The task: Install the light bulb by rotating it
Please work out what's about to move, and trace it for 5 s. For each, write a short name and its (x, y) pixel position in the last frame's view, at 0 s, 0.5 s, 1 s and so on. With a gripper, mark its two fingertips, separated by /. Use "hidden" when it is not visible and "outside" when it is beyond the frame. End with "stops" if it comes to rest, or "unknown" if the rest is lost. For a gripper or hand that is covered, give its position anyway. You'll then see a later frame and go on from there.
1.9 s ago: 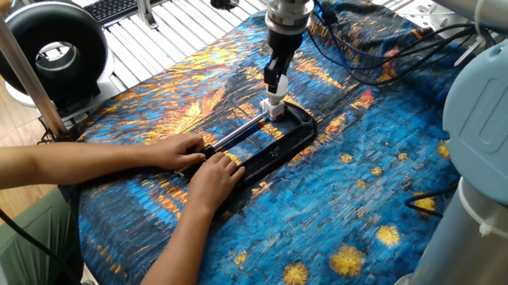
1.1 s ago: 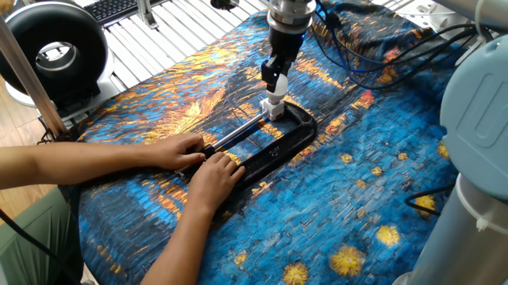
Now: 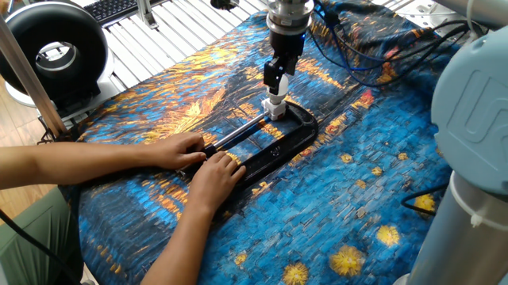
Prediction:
gripper: (274, 93)/(289, 76) (274, 95)/(286, 76) (278, 92)/(281, 71) (285, 93)/(279, 72) (287, 95)/(279, 75) (286, 96)/(276, 78) (283, 96)/(273, 79) (281, 96)/(272, 80) (279, 95)/(272, 81) stops

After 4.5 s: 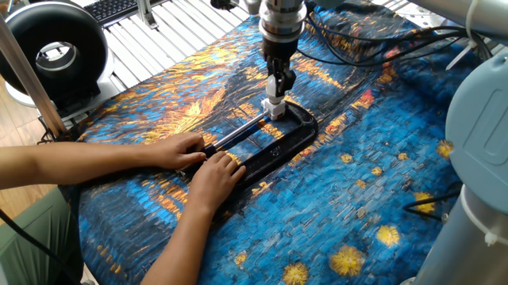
gripper: (277, 95)/(272, 84) (275, 94)/(273, 83) (274, 91)/(274, 81) (271, 90)/(274, 74) (269, 92)/(275, 72) (273, 93)/(279, 74) (278, 94)/(278, 74) (277, 92)/(267, 71) (275, 90)/(261, 70) stops

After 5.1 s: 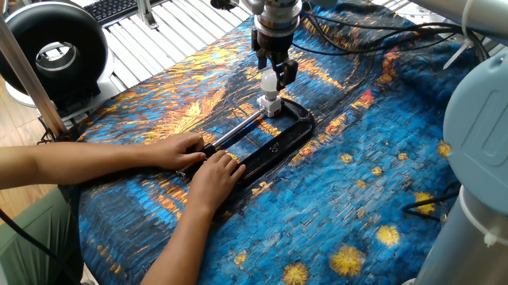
gripper: (279, 89)/(263, 70) (283, 81)/(266, 61) (285, 76)/(269, 58) (281, 74)/(265, 57) (279, 76)/(263, 59) (279, 79)/(263, 63) (278, 84)/(262, 67) (278, 88)/(262, 72) (278, 92)/(264, 76) (279, 93)/(268, 80) (279, 92)/(271, 82)

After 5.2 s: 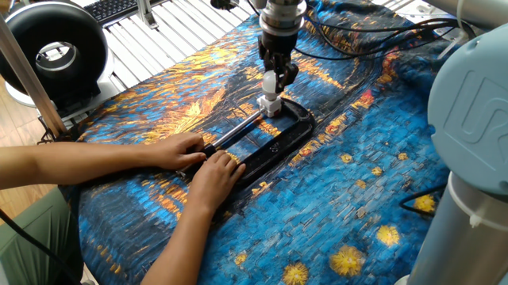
gripper: (277, 90)/(270, 82) (272, 90)/(268, 82) (276, 81)/(273, 70) (269, 87)/(269, 65) (273, 89)/(274, 69) (274, 92)/(269, 71) (275, 95)/(264, 76) stops

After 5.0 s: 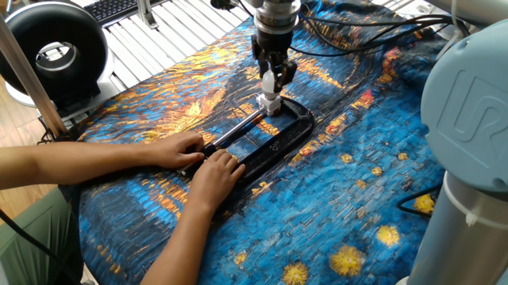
gripper: (277, 92)/(264, 79) (273, 89)/(263, 78) (270, 88)/(264, 79) (269, 85)/(266, 75) (266, 81)/(267, 72) (265, 85)/(269, 69) (268, 88)/(273, 68) (272, 92)/(276, 72) (279, 94)/(274, 72) (280, 91)/(268, 70) (282, 90)/(266, 71)

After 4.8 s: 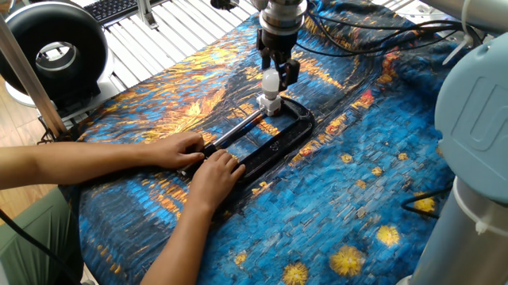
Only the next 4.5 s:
gripper: (281, 90)/(266, 70) (283, 91)/(266, 73) (283, 92)/(266, 75) (281, 92)/(266, 77) (278, 90)/(268, 79) (276, 88)/(270, 80) (271, 87)/(268, 79) (271, 83)/(271, 75) (271, 82)/(275, 73) (274, 91)/(282, 73)

